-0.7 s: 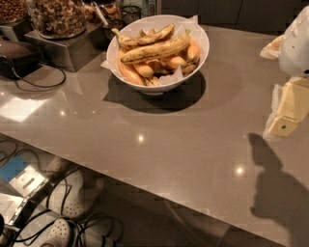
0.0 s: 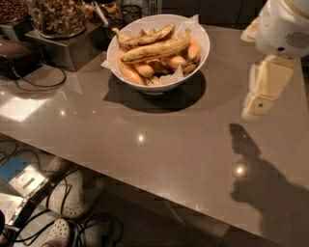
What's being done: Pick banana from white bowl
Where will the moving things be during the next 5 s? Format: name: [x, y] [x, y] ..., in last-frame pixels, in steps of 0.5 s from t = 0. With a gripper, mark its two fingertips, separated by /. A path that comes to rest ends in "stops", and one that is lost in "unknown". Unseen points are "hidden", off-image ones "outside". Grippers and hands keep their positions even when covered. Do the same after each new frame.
robot gripper: [251, 119]/[245, 111] [242, 111]/[238, 103] [234, 104]/[230, 96] [219, 90]/[216, 82] [214, 86]/[211, 76] [209, 81]/[207, 71] [194, 69]/[192, 58] [184, 65]/[183, 53] [175, 62]/[174, 49] [166, 59]/[167, 46] [162, 60]/[163, 45]

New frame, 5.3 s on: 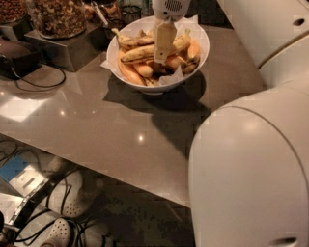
spotted yellow banana: [157, 50] [157, 50] [157, 50] [157, 50] [157, 50] [157, 51] [162, 43] [167, 35] [167, 33] [177, 40] [187, 47]
robot gripper: [160, 62]/[161, 46] [160, 62]/[161, 46] [161, 64]/[162, 47] [161, 65]/[162, 48] [161, 61]/[162, 49] [161, 62]/[162, 50] [164, 55]/[164, 43] [166, 47]/[167, 36] [165, 44]/[165, 34] [175, 53]/[174, 42] [184, 61]/[183, 50]

